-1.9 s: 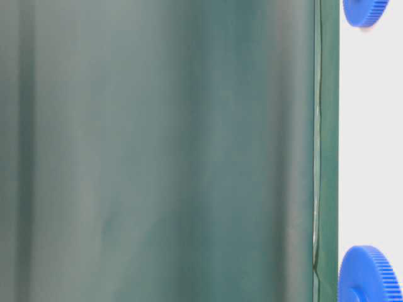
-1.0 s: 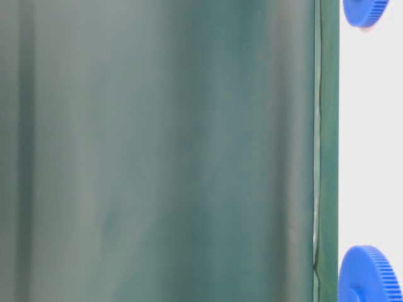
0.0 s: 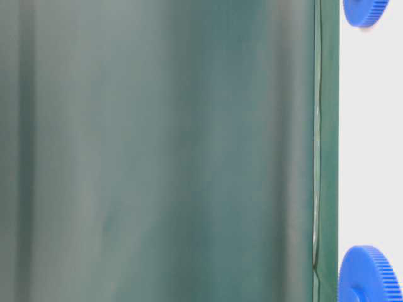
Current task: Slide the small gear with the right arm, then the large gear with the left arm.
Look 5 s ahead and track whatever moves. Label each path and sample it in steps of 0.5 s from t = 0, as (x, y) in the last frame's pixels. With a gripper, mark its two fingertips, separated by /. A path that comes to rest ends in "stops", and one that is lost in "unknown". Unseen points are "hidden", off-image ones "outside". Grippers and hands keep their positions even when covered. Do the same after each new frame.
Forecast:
small blue gear: (365, 11) (365, 11) (364, 15) (363, 27) (362, 39) (362, 106) (365, 204) (367, 221) (367, 221) (368, 219) (361, 125)
large blue gear: (368, 280) (368, 280) (368, 280) (368, 280) (368, 280) (368, 280) (368, 285) (367, 291) stops
right gripper: outside outside outside outside outside (343, 109)/(345, 104) (345, 209)/(347, 203) (347, 226)/(349, 221) (347, 226)/(349, 221) (348, 225)/(349, 219) (343, 128)/(344, 123)

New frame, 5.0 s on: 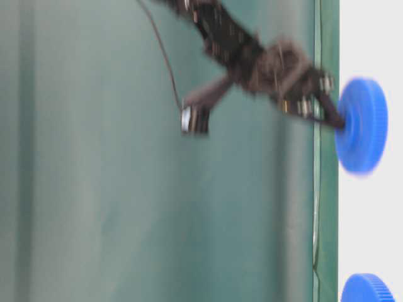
small blue gear: (361, 125) (360, 11) hidden hidden hidden hidden hidden hidden hidden hidden hidden

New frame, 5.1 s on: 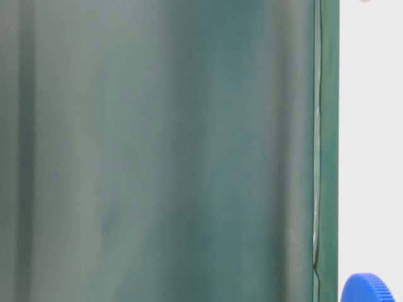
large blue gear: (367, 291) (367, 291) (367, 291) (368, 277) (357, 170) (365, 50) (366, 52) (367, 54) (365, 103) (362, 185) (360, 266)
left gripper: outside outside outside outside (337, 167)/(339, 171) (343, 40)/(346, 45) (344, 42)/(347, 47) (345, 44)/(348, 49) outside outside outside

